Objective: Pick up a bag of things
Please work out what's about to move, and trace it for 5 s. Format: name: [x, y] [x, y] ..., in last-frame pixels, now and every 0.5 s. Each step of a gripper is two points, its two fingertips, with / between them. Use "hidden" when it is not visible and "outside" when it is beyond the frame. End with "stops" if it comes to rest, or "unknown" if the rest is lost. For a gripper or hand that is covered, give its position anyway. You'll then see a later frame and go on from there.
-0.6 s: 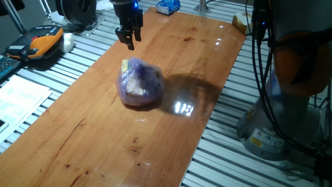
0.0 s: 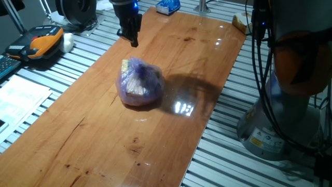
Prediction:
gripper: [134, 46]/[135, 45] [135, 46]/[135, 46] [135, 46]/[135, 46] [134, 48]/[136, 45] [135, 53]/[141, 47] [135, 58]/[142, 51] [137, 65]/[144, 57] [139, 67]/[146, 60] [138, 68]/[145, 61] stops

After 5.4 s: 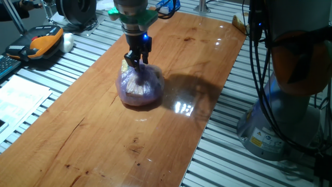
purple plastic bag of things: [140, 83] [140, 83] [140, 83] [140, 84] [139, 84] [138, 83] [140, 76] [133, 71] [133, 66] [134, 60] [134, 59]
gripper: [138, 71]/[145, 64] [139, 72]/[146, 65] [140, 72]/[145, 66] [141, 72]/[145, 68] [142, 69]/[143, 69] [140, 67]/[141, 66] [137, 59]/[137, 59] [133, 49]/[133, 48] [131, 42]/[132, 42] [130, 38]/[131, 37] [131, 36]/[131, 35]

